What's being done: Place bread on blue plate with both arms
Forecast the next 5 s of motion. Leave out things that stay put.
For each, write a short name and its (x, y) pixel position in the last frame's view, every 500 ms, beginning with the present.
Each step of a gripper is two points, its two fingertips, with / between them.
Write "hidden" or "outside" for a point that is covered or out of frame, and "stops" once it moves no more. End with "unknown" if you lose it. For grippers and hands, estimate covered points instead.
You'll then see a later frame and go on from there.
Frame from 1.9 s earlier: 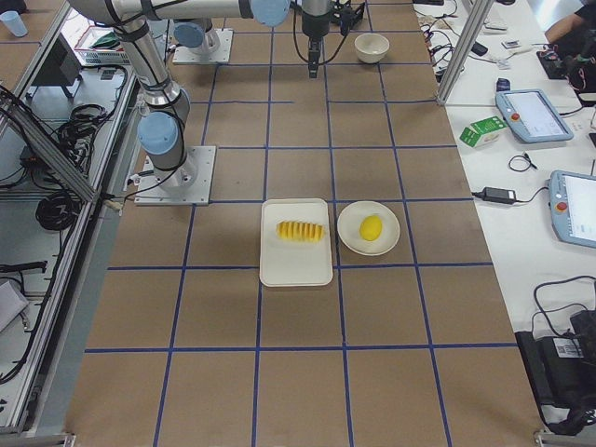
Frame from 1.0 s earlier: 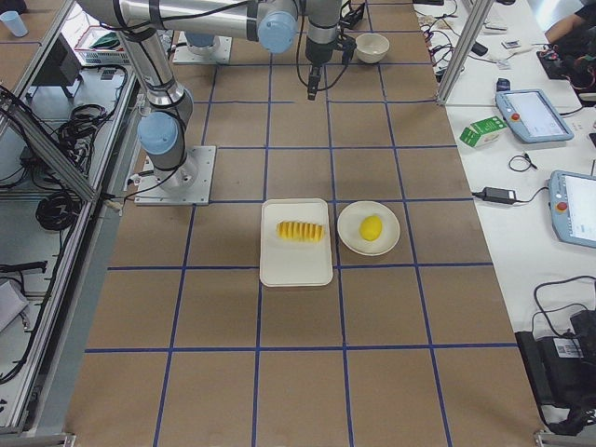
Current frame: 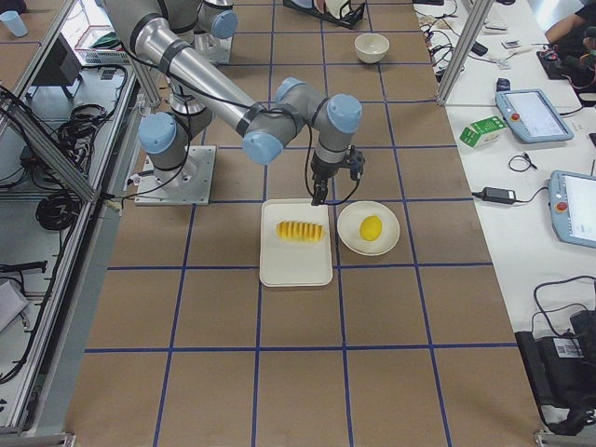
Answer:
ridged yellow bread: (300, 231) (300, 231) (300, 231) (300, 231) (305, 228) (310, 224) (318, 210) (329, 186) (339, 162) (340, 145) (339, 130)
right gripper: (316, 206)/(316, 199) (312, 218)/(312, 210) (308, 229)/(308, 220) (304, 241)/(305, 231) (308, 236)/(309, 226) (313, 230)/(313, 221) (321, 214)/(321, 206) (332, 190)/(332, 182) (343, 165)/(343, 158) (344, 148)/(344, 141) (342, 133)/(342, 127)

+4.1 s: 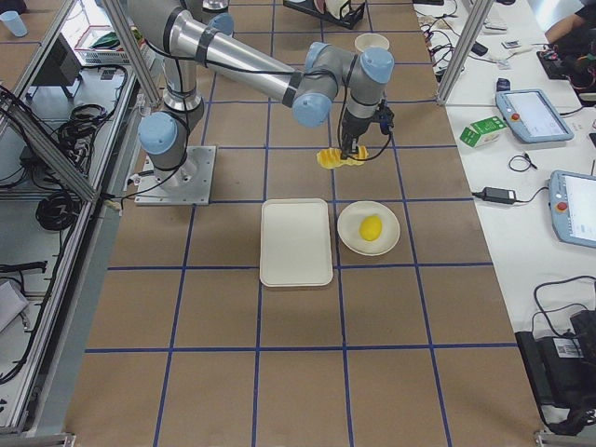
ridged yellow bread: (342, 156) (340, 142) (338, 127) (337, 113) (335, 102) (334, 96) (332, 90) (329, 93) stops
right gripper: (346, 160)/(346, 153) (344, 145)/(344, 138) (342, 130)/(342, 123) (340, 116)/(340, 110) (338, 105)/(338, 99) (336, 99)/(336, 93) (333, 93)/(333, 88) (331, 95)/(331, 89) (331, 96)/(331, 89) (336, 95)/(336, 89) (340, 94)/(340, 88)

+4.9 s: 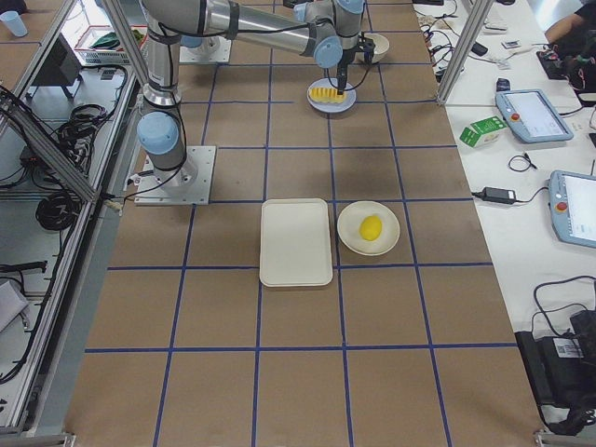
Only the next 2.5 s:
right gripper: (341, 94)/(341, 88) (337, 93)/(337, 88) (333, 93)/(333, 88) (329, 91)/(329, 86) (327, 87)/(327, 83) (325, 84)/(325, 80)

